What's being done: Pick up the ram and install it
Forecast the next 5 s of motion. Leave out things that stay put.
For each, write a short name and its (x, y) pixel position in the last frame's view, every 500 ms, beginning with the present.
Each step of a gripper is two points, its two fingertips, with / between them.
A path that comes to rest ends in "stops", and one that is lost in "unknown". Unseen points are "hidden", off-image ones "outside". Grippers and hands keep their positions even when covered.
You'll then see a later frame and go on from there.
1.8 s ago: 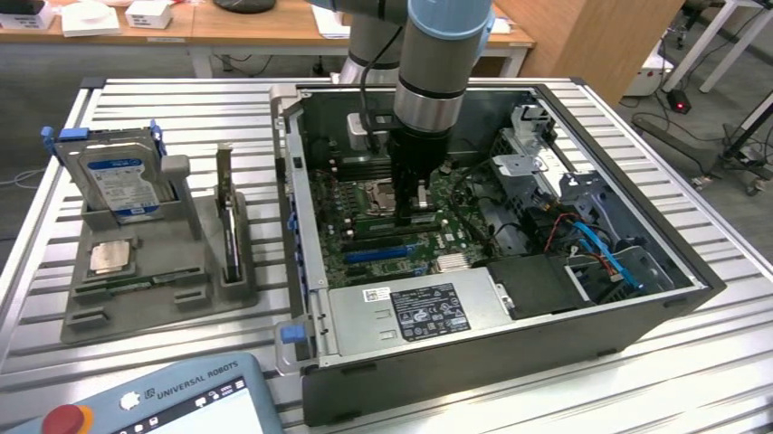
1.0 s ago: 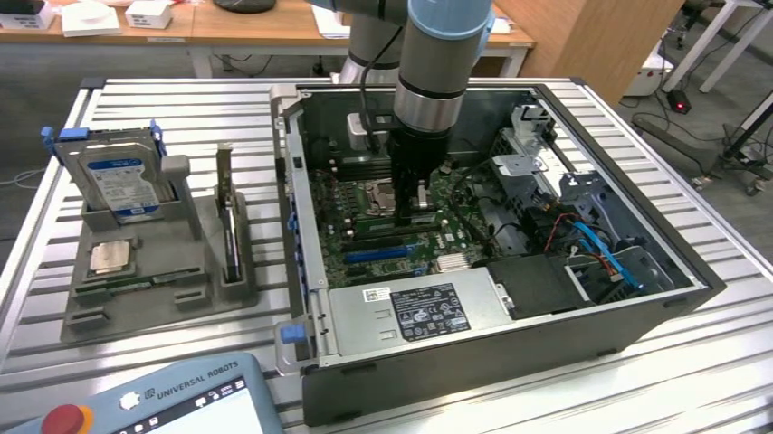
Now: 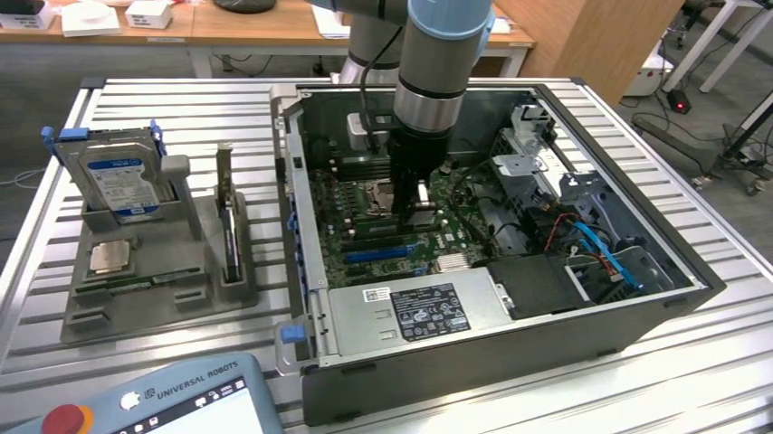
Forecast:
gripper: (398, 216)/(403, 230) (398, 214)/(403, 231) (398, 214)/(403, 231) (398, 214)/(404, 231) (398, 213)/(404, 230) (399, 211)/(404, 228) (399, 209)/(405, 226) (400, 206)/(405, 224) (401, 203)/(406, 221) (401, 200)/(407, 217) (402, 197)/(408, 214)

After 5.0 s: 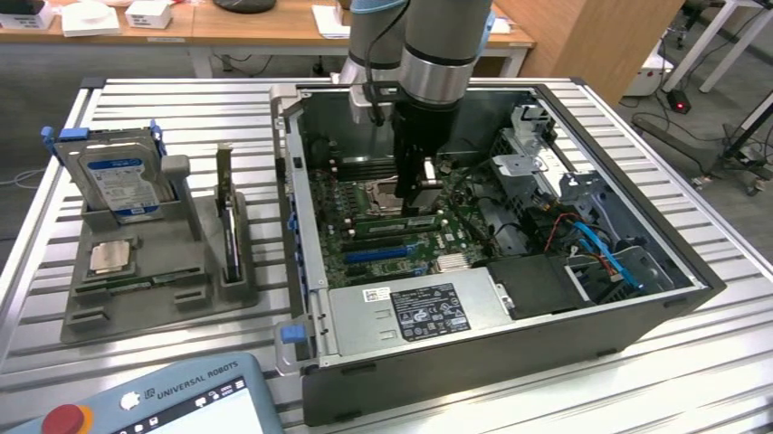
gripper: (402, 197)/(408, 214) (403, 194)/(409, 211) (403, 191)/(409, 208) (404, 188)/(410, 205) (405, 184)/(411, 201) (406, 181)/(412, 198) (407, 177)/(413, 195) (407, 174)/(414, 192) stops

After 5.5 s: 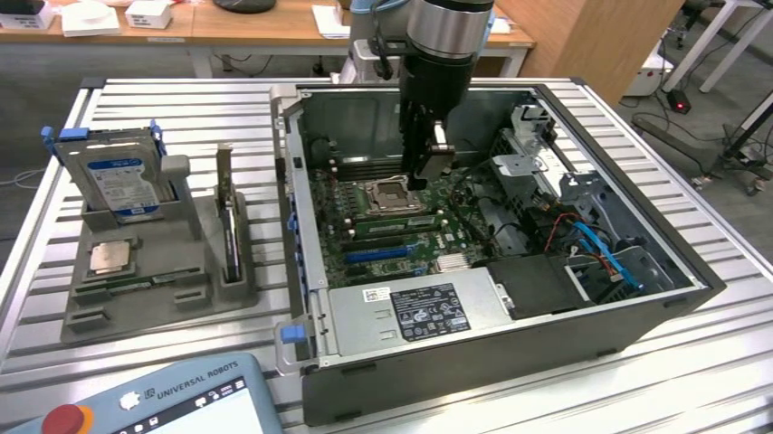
gripper: (408, 171)/(415, 188) (409, 175)/(413, 185) (411, 179)/(411, 180) (411, 180)/(411, 180) (411, 180)/(412, 180) (418, 179)/(418, 179) (425, 178)/(425, 179) (432, 178)/(432, 178) (438, 177)/(438, 177) stops

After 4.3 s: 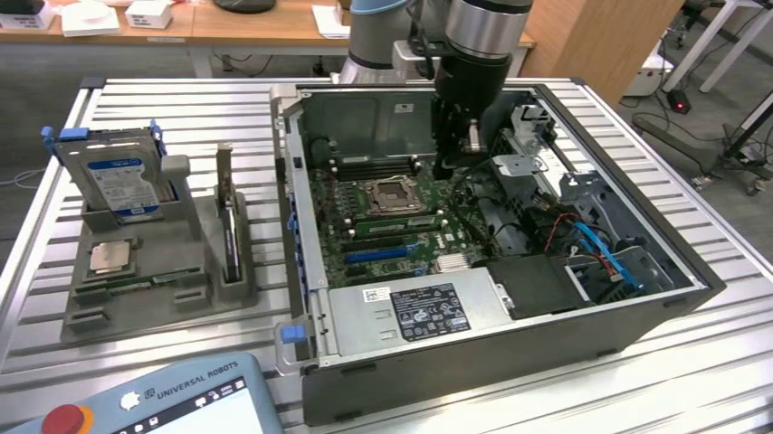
gripper: (440, 177)/(440, 177) (442, 177)/(442, 177) (442, 177)/(443, 178) (443, 179)/(443, 179) (443, 182)/(443, 182) (443, 184)/(443, 185) (442, 187)/(442, 187) (441, 190)/(441, 190) stops

